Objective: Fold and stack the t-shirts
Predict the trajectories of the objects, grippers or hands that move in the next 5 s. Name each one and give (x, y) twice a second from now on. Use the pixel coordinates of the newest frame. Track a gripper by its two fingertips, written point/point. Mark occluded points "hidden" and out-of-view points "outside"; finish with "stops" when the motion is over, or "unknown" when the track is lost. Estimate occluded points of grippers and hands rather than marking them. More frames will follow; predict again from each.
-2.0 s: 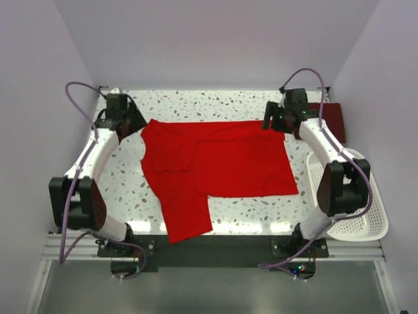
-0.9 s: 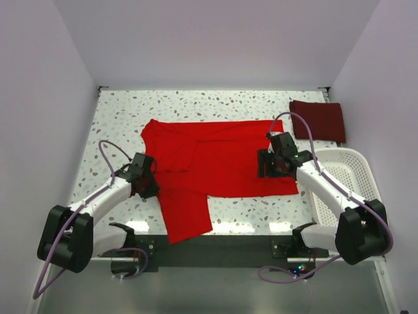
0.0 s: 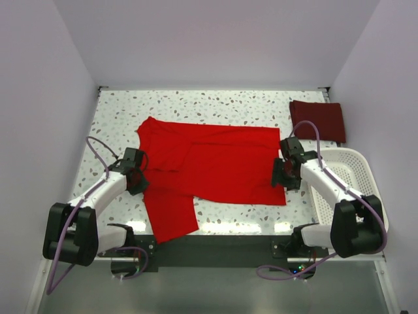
bright red t-shirt: (202, 171) (202, 171) (202, 171) (202, 171) (202, 170) (202, 165) (203, 157) (204, 154) stops
robot's left gripper: (143, 190)/(143, 190) (143, 190)/(143, 190) (144, 189)/(144, 189) (144, 188)/(144, 188) (144, 187)/(144, 187) (143, 177)/(143, 177) (145, 160)/(145, 160) (146, 155)/(146, 155) (144, 157)/(149, 155) (137, 163)/(153, 157) (152, 192)/(162, 190)
robot's right gripper: (274, 186)/(287, 189) (280, 194)/(288, 197) (280, 205)/(289, 208) (281, 204)/(286, 206) (286, 201)/(286, 201) (287, 186)/(287, 186) (284, 166)/(284, 166) (283, 159)/(283, 159) (279, 159)/(282, 160) (261, 155)/(279, 158) (256, 175)/(274, 176)

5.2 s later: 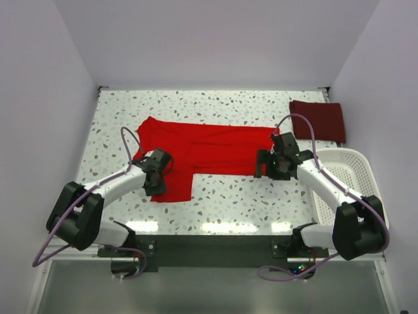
robot's left gripper: (156, 194)/(161, 193) (168, 165)/(168, 165) (170, 124)/(170, 124) (167, 121)/(175, 119) (142, 133)/(155, 129) (137, 158)/(150, 155) (138, 159)/(150, 156) (135, 168)/(144, 164) (129, 184)/(139, 179) (140, 151)/(151, 144) (155, 144)/(163, 139)
robot's right gripper: (255, 176)/(273, 178) (253, 177)/(271, 178) (251, 177)/(269, 177) (250, 174)/(267, 174) (243, 165)/(249, 165) (239, 154)/(244, 154) (255, 142)/(264, 144) (258, 160)/(268, 164) (262, 163)/(273, 167) (226, 153)/(236, 152) (195, 155)/(203, 151)

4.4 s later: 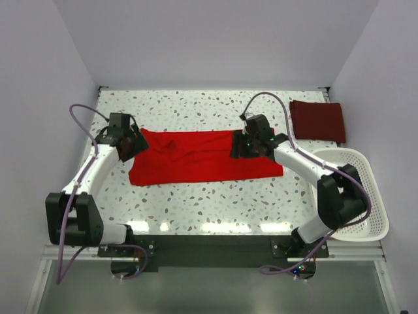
robot's left gripper: (134, 156)/(147, 148) (155, 143)/(162, 139) (159, 145)/(164, 142) (163, 144)/(163, 144) (160, 140)/(160, 140) (159, 138)/(159, 138) (158, 137)/(158, 137) (158, 138)/(158, 138) (158, 138)/(158, 138) (156, 142)/(156, 142) (159, 129)/(159, 129)
robot's right gripper: (231, 155)/(242, 154) (197, 155)/(206, 151) (182, 156)/(190, 150) (170, 163)/(176, 158) (172, 162)/(175, 159) (174, 158)/(174, 158) (171, 160)/(176, 155) (171, 162)/(175, 158) (174, 157)/(174, 157) (175, 155)/(175, 154) (183, 151)/(183, 150)

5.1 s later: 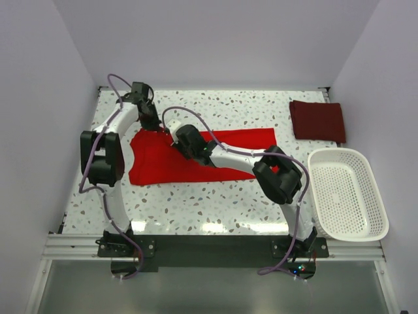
bright red t-shirt: (205, 156) (205, 156) (205, 156) (205, 156) (205, 156) (205, 156) (206, 155) (207, 154) (208, 158) (209, 169) (204, 173)
robot's left gripper: (160, 130)/(160, 130) (159, 140)/(159, 140) (154, 145)/(154, 145) (153, 151)/(153, 151) (145, 154)/(151, 153) (160, 146)/(160, 146) (155, 147)/(161, 145) (146, 157)/(157, 153) (142, 170)/(150, 167) (145, 136)/(156, 133) (130, 120)/(151, 114)
robot's right gripper: (184, 148)/(185, 147) (184, 151)/(184, 151) (185, 157)/(185, 157) (185, 162)/(185, 161) (184, 166)/(188, 160) (184, 146)/(185, 146) (191, 148)/(195, 147) (220, 149)/(230, 145) (231, 168)/(242, 164) (204, 214)/(214, 208) (188, 159)/(196, 155)

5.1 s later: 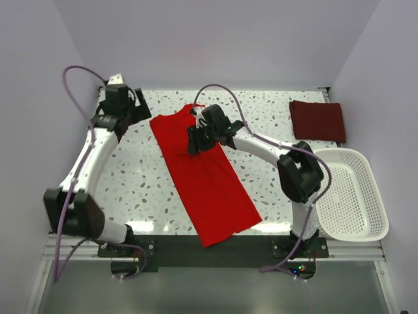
bright red t-shirt: (204, 173) (210, 163) (216, 154) (217, 153) (217, 153) (217, 153) (217, 153) (217, 153) (217, 153) (217, 153) (217, 160)
robot's left gripper: (125, 120)/(147, 112) (121, 157)/(143, 151) (130, 157)/(151, 153) (167, 175)/(183, 175) (182, 206)/(192, 207) (183, 209)/(192, 209) (184, 209)/(194, 209) (185, 209)/(195, 210) (182, 211)/(192, 212) (184, 209)/(193, 209) (191, 211)/(191, 211)
robot's right gripper: (188, 153)/(195, 150) (181, 138)/(188, 137) (205, 118)/(214, 120) (227, 138)/(238, 138) (255, 201)/(261, 201) (248, 209)/(254, 209) (247, 206)/(254, 206) (249, 208)/(251, 208) (248, 209)/(248, 209) stops

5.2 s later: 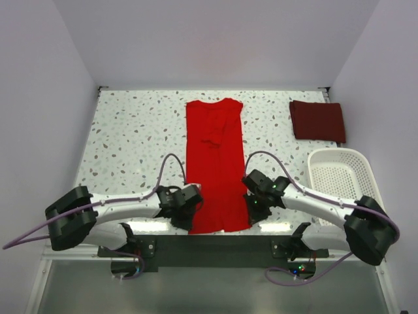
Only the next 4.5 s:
bright red t-shirt: (216, 167) (214, 161) (214, 149) (214, 147) (214, 147) (214, 147) (214, 147) (209, 153) stops
robot's left gripper: (189, 229)/(189, 229) (190, 199)/(190, 199) (183, 160)/(183, 160) (185, 152)/(185, 152) (178, 154)/(189, 153) (196, 175)/(199, 175) (194, 181)/(197, 181) (185, 190)/(190, 190) (188, 187)/(190, 187) (186, 191)/(189, 190)
robot's right gripper: (250, 223)/(250, 223) (247, 194)/(247, 194) (241, 160)/(241, 160) (241, 154)/(241, 154) (237, 153)/(243, 152) (220, 159)/(222, 159) (217, 157)/(218, 156) (219, 135)/(224, 134) (219, 175)/(224, 176) (226, 180)/(230, 183)

